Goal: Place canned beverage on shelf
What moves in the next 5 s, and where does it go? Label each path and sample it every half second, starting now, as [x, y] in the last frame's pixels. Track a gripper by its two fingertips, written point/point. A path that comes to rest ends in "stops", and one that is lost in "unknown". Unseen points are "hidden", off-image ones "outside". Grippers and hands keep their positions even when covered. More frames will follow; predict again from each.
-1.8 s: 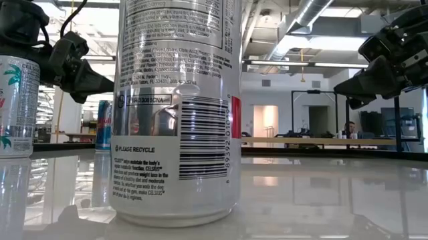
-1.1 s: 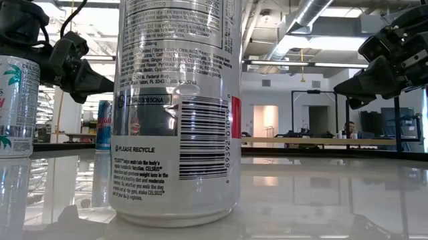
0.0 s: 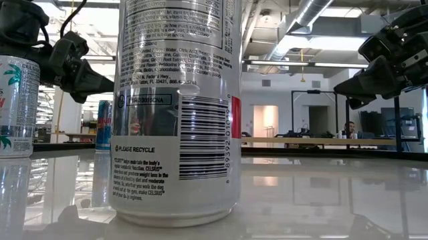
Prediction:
robot's left gripper: [118, 87]/[118, 87] [122, 72]/[122, 71] [130, 48]/[130, 48] [160, 53]/[160, 53] [176, 53]/[180, 49] [142, 48]/[145, 39] [139, 57]/[141, 47] outside outside [68, 21]/[64, 10] [62, 45]/[43, 36]
robot's right gripper: [336, 89]/[334, 91] [323, 35]/[321, 37] outside outside outside outside outside [301, 1]/[299, 3] outside outside outside

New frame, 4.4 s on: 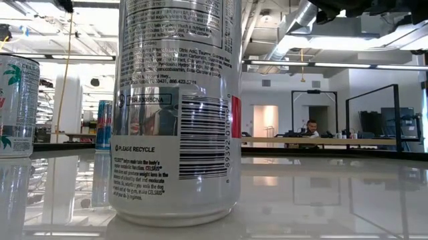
white Celsius Peach Vibe can: [15, 107] [15, 107] [16, 107] [16, 107] [8, 106] [1, 105] stops
robot's left gripper: [72, 13]/[70, 0] [66, 43]/[45, 35] [43, 67]/[19, 63] [37, 70]/[15, 67] [17, 76]/outside [15, 76]/outside [39, 79]/[22, 77] [78, 49]/[76, 39] [68, 52]/[43, 40] [44, 64]/[2, 50] [76, 68]/[35, 58]
robot's right gripper: outside outside [306, 0]/[304, 2] stops

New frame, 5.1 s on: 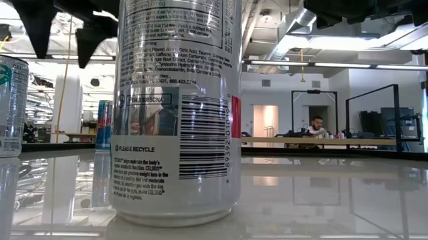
white Celsius Peach Vibe can: [4, 107] [4, 107] [3, 105] [1, 107] [1, 107] [1, 107] [1, 107] [1, 107] [12, 95] [92, 47] hidden
robot's left gripper: [72, 64]/[33, 54] [33, 54]/[5, 42] [14, 65]/outside [34, 56]/[6, 46] [31, 52]/[7, 40] [12, 68]/outside [13, 71]/outside [7, 79]/outside [24, 66]/[1, 57] [100, 27]/[92, 12] [197, 16]/[197, 4]

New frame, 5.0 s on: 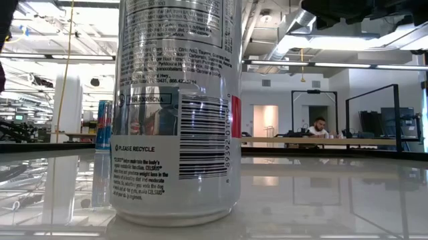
robot's left gripper: [192, 14]/[192, 0] [228, 76]/[229, 70] [220, 95]/[220, 91] [223, 94]/[223, 89] [224, 78]/[224, 70] [178, 36]/[177, 25] [166, 28]/[162, 16] [167, 33]/[167, 31] [162, 52]/[162, 46] [158, 64]/[155, 59] [160, 59]/[158, 56]
robot's right gripper: [303, 6]/[301, 7] [318, 18]/[317, 19] [324, 28]/[322, 30] [324, 29]/[323, 30] [324, 28]/[323, 30] [311, 3]/[309, 6] [269, 10]/[269, 12] [245, 20]/[246, 28] [252, 19]/[256, 34] [231, 58]/[238, 64] [216, 67]/[228, 72]

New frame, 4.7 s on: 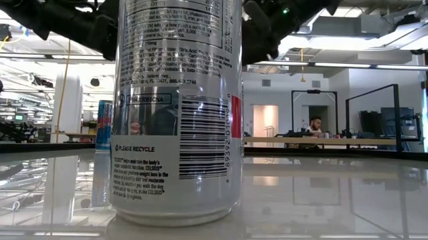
white Celsius Peach Vibe can: [229, 117] [229, 117] [229, 117] hidden [245, 108] [250, 95] [251, 98] [250, 106] stops
robot's right gripper: [225, 58]/[235, 66] [218, 75]/[231, 77] [221, 81]/[234, 84] [221, 83]/[234, 87] [233, 79]/[241, 83] [248, 53]/[250, 59] [249, 73]/[250, 79] [248, 78]/[250, 84] [246, 54]/[246, 64] [264, 40]/[260, 51] [257, 98]/[258, 100]

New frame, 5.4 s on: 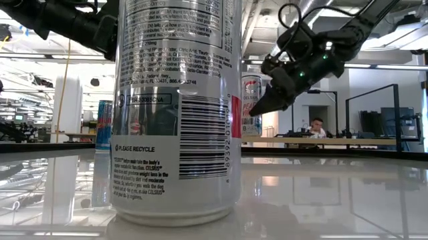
robot's right gripper: [250, 114]/[250, 114] [248, 113]/[248, 113] [247, 110]/[247, 110] [247, 109]/[247, 109] [248, 107]/[249, 107] [249, 104]/[249, 104] [250, 104]/[250, 104] [252, 111]/[252, 111] [264, 123]/[264, 123] [265, 120]/[265, 120] [262, 115]/[263, 115]

